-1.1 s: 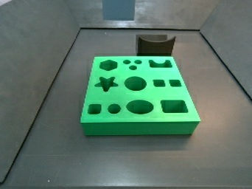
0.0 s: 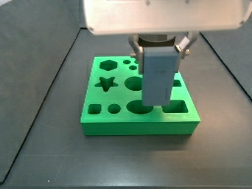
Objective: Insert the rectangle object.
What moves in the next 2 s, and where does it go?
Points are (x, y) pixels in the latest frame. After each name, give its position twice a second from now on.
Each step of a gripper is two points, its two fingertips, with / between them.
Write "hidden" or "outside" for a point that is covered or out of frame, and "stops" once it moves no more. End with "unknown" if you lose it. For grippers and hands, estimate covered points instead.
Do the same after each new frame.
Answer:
blue rectangular block: (159, 75) (165, 81) (174, 86) (181, 85) (187, 84)
robot gripper: (141, 73)/(177, 72) (148, 79)/(182, 79) (156, 84)/(190, 85) (163, 83)/(197, 84) (170, 82)/(204, 82)

